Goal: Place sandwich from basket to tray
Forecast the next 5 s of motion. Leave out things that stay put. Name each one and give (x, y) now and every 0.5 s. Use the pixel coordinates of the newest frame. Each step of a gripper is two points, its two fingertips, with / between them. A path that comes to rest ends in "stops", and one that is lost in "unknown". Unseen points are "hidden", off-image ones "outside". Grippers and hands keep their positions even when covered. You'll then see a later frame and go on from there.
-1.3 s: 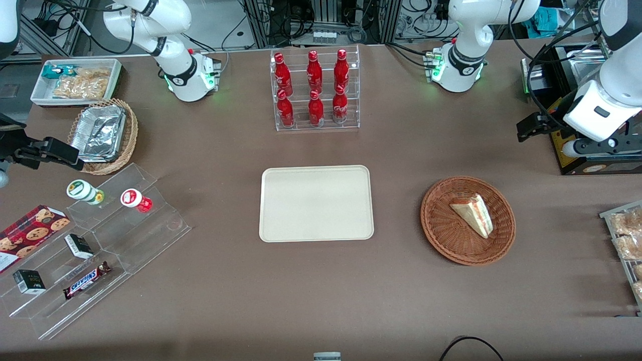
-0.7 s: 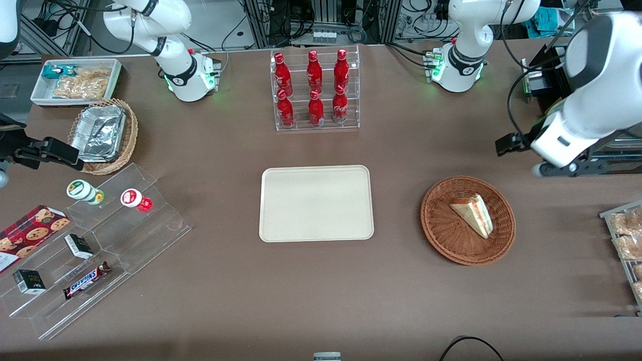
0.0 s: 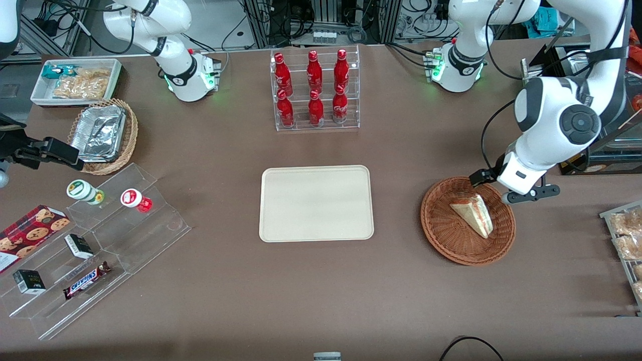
wrapped triangular sandwich: (475, 215) (475, 215) (475, 215) (475, 215) (472, 216) (423, 216) (371, 217) (334, 207) (324, 207) stops
gripper: (475, 185)/(504, 179) (473, 201)/(493, 184) (470, 215)/(483, 194) (467, 212)/(474, 200) (470, 208)/(473, 204) (419, 197)/(423, 195) (368, 199)/(372, 198) (332, 189)/(337, 189) (322, 192)/(327, 192) (317, 196)/(326, 194) (311, 191)/(338, 185)

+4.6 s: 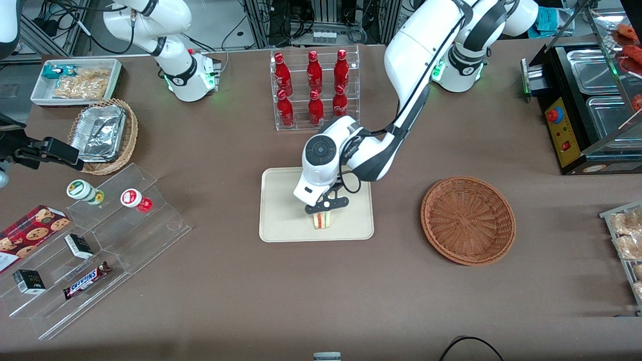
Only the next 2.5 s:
gripper: (315, 196)/(327, 194) (315, 190)/(342, 183) (362, 201)/(390, 191) (417, 191)/(448, 185) (464, 164)/(497, 162) (504, 144)/(539, 145)

